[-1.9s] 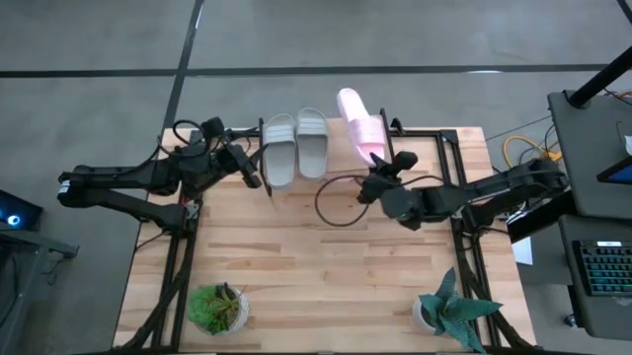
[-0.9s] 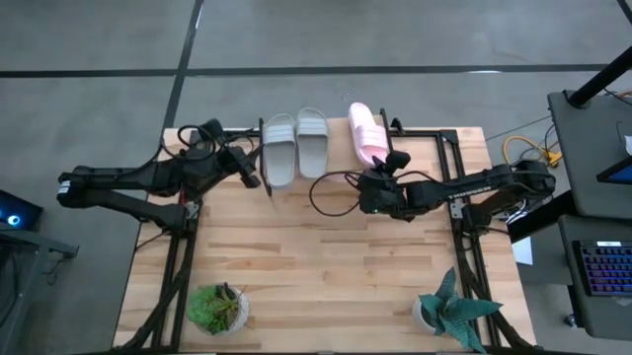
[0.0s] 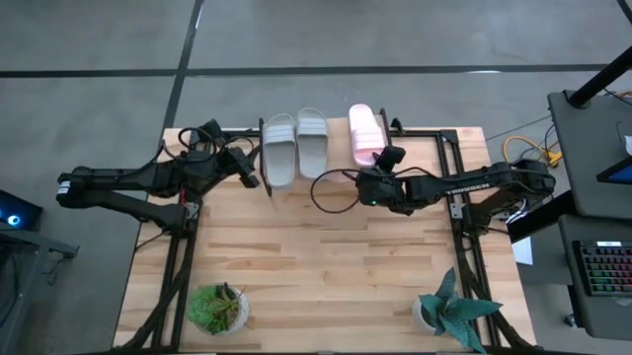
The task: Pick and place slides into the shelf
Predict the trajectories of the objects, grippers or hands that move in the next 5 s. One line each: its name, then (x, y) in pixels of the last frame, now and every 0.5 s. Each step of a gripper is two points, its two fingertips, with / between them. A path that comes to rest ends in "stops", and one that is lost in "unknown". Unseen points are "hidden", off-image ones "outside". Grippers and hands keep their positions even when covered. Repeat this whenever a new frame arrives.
robot's right gripper: (369, 161)/(372, 153) (368, 172)/(374, 159) (366, 182)/(372, 167) (355, 190)/(360, 173) (364, 166)/(366, 152) (372, 155)/(374, 141) (372, 152)/(373, 143) (376, 144)/(376, 144) (381, 145)/(381, 145) (380, 148)/(381, 142) (379, 147)/(381, 135)

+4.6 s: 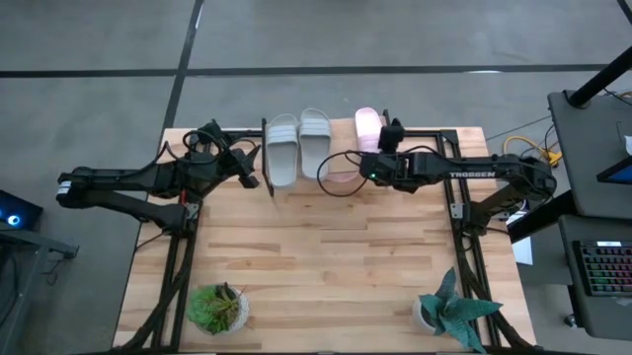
robot's left gripper: (249, 131)/(258, 144) (249, 131)/(258, 144) (249, 132)/(258, 144) (249, 132)/(258, 144) (250, 133)/(258, 146) (252, 137)/(260, 150) (248, 135)/(256, 148) (238, 132)/(248, 144) (237, 133)/(246, 145) (261, 152)/(266, 167) (308, 191)/(310, 204)
robot's right gripper: (379, 147)/(380, 140) (380, 148)/(382, 136) (379, 154)/(383, 137) (377, 158)/(380, 139) (380, 163)/(383, 144) (364, 181)/(366, 162) (355, 220)/(353, 203) (350, 217)/(348, 204) (348, 205)/(343, 196) (350, 197)/(354, 185) (394, 174)/(404, 163)

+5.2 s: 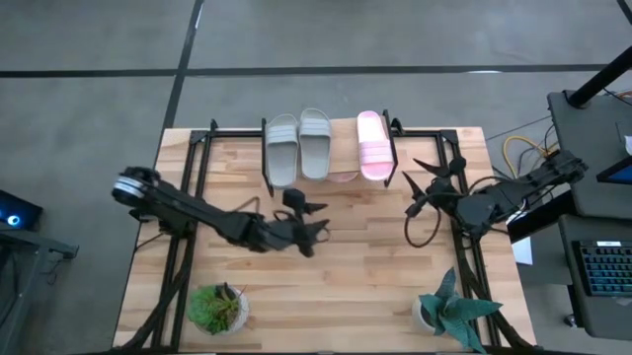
robot's left gripper: (325, 204)/(327, 217) (341, 204)/(345, 213) (346, 202)/(355, 209) (340, 202)/(351, 208) (329, 196)/(341, 199) (331, 183)/(342, 186) (331, 175)/(343, 177) (332, 172)/(342, 173) (337, 177)/(338, 177) (336, 185)/(336, 185) (325, 188)/(331, 190)
robot's right gripper: (402, 170)/(412, 160) (402, 180)/(411, 170) stops

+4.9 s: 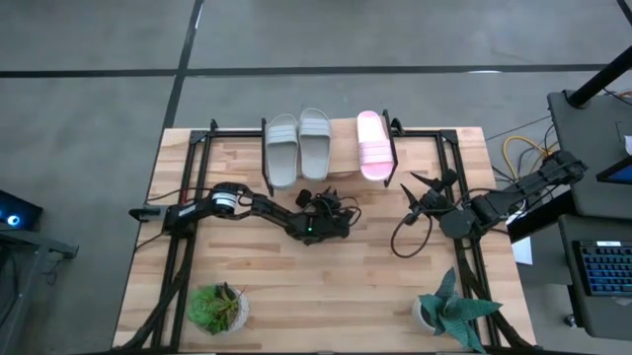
pink slide sandal: (331, 165) (331, 165) (331, 165) (331, 165) (331, 165) (331, 165) (331, 165) (331, 165) (331, 164) (331, 168) (333, 179)
grey slide sandal: (282, 151) (282, 151) (282, 148) (282, 144) (282, 141) (282, 139) (281, 136) stops
robot's left gripper: (331, 188)/(334, 189) (319, 189)/(328, 196) (321, 186)/(329, 194) (324, 176)/(332, 184) (321, 173)/(328, 180) (322, 170)/(330, 177) (328, 171)/(335, 179) (330, 170)/(336, 177) (332, 173)/(333, 173) (335, 179)/(335, 179) (338, 184)/(338, 184)

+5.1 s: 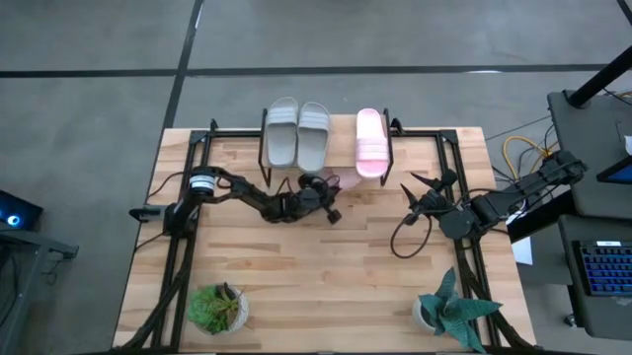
pink slide sandal: (334, 181) (336, 210) (344, 256) (342, 251) stops
robot's left gripper: (340, 187)/(340, 187) (337, 221)/(337, 221) (333, 263)/(333, 263) (332, 259)/(332, 259) (331, 258)/(331, 258) (330, 257)/(328, 260) (332, 254)/(325, 265) (312, 244)/(306, 256) (306, 240)/(300, 253) stops
robot's right gripper: (401, 183)/(410, 174) (401, 183)/(410, 174) (393, 197)/(399, 186) (390, 201)/(395, 190) (387, 209)/(391, 197) (386, 209)/(390, 197) (377, 230)/(377, 218) (362, 262)/(358, 253) (358, 260)/(354, 252) (360, 262)/(356, 254) (354, 256)/(351, 248)

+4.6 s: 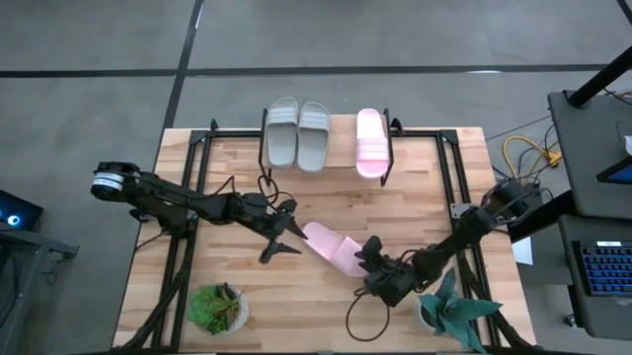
pink slide sandal: (341, 250) (338, 249) (336, 247) (328, 212) (328, 157) (334, 132) (336, 126) (338, 129) (340, 130) stops
robot's left gripper: (307, 239)/(302, 252) (307, 239)/(302, 252) (307, 239)/(302, 252) (300, 224)/(297, 237) (289, 198)/(290, 212) (275, 187)/(277, 201) stops
robot's right gripper: (359, 262)/(355, 254) (353, 255)/(351, 248) (349, 247)/(349, 247) (352, 220)/(352, 220) (350, 165)/(350, 165) (346, 143)/(346, 143) (347, 136)/(347, 136) (347, 136)/(347, 136) (350, 137)/(350, 137) (349, 140)/(349, 140) (347, 143)/(347, 143)

